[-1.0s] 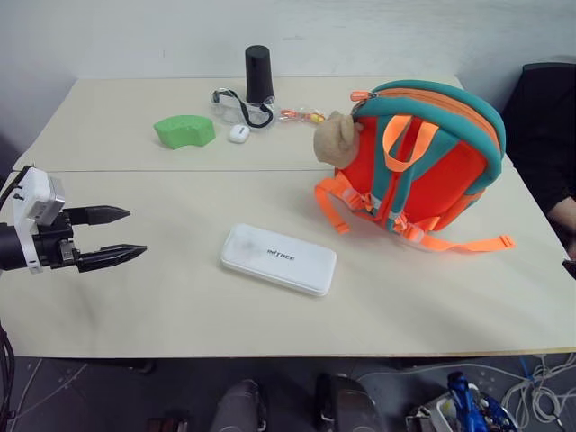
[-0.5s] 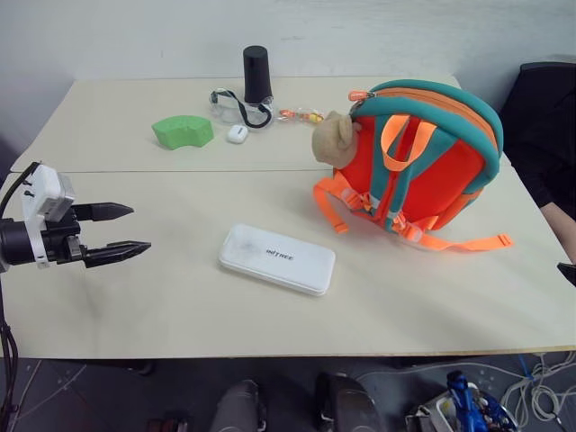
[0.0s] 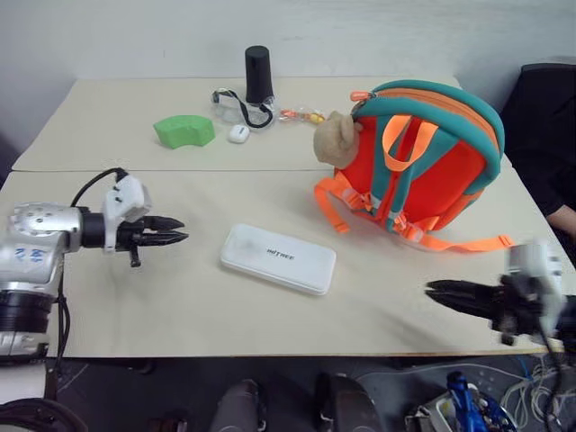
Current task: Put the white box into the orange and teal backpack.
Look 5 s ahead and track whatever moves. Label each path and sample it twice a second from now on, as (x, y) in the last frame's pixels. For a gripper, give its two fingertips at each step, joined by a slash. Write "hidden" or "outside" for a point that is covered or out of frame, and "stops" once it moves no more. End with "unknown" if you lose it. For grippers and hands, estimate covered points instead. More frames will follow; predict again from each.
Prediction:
white box: (278, 259) (284, 261) (292, 263) (300, 266) (301, 258) (308, 252) (285, 237) (265, 246) (247, 198) (218, 129) (272, 163)
orange and teal backpack: (419, 158) (419, 158) (419, 158) (419, 158) (419, 158) (419, 158) (419, 158) (419, 158) (417, 149) (421, 202) (423, 224)
beige plush toy charm: (337, 140) (337, 140) (337, 140) (337, 140) (337, 140) (337, 140) (337, 140) (337, 140) (332, 127) (334, 209) (324, 228)
left gripper: (184, 224)/(189, 235) (205, 243)/(212, 248) (216, 252)/(228, 261) (228, 262)/(243, 274) (278, 266)/(284, 261) (288, 258)/(293, 252) (256, 247)/(262, 243) (237, 257)/(242, 257) (226, 215)/(230, 212) (203, 151)/(206, 146) (246, 182)/(250, 178)
right gripper: (425, 292)/(426, 284) (384, 282)/(385, 279) (370, 273)/(372, 271) (356, 265)/(358, 264) (356, 266)/(358, 265) (358, 274)/(360, 272) (412, 242)/(429, 230) (374, 185)/(409, 178) (364, 171)/(376, 169) (399, 249)/(405, 245) (404, 265)/(409, 260)

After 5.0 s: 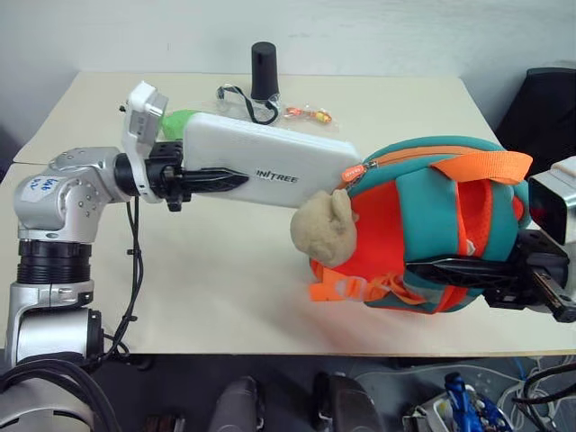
white box: (272, 163) (263, 175) (338, 191) (378, 221) hidden hidden hidden hidden hidden hidden hidden
orange and teal backpack: (423, 224) (421, 218) (439, 234) (441, 245) (431, 242) (406, 226) (396, 219) (392, 216) (391, 218) (385, 219) (384, 214)
beige plush toy charm: (324, 228) (335, 235) (347, 228) (335, 253) (325, 236) (352, 240) (328, 230) (323, 225) (307, 221) (261, 216) (262, 278)
left gripper: (246, 182)/(250, 178) (233, 193)/(237, 191) (311, 204)/(316, 201) (349, 236)/(354, 234) (367, 228)/(367, 244) (336, 189)/(328, 235) (320, 173)/(317, 222) (321, 194)/(323, 238) (305, 200)/(304, 221) (257, 198)/(256, 213) (264, 265)/(263, 276)
right gripper: (404, 265)/(409, 260) (393, 250)/(400, 247) (396, 283)/(402, 279) (390, 302)/(396, 298) (379, 294)/(385, 291) (375, 267)/(381, 263) (366, 248)/(371, 245) (360, 243)/(366, 240) (368, 248)/(373, 246) (397, 249)/(403, 246) (412, 220)/(417, 215)

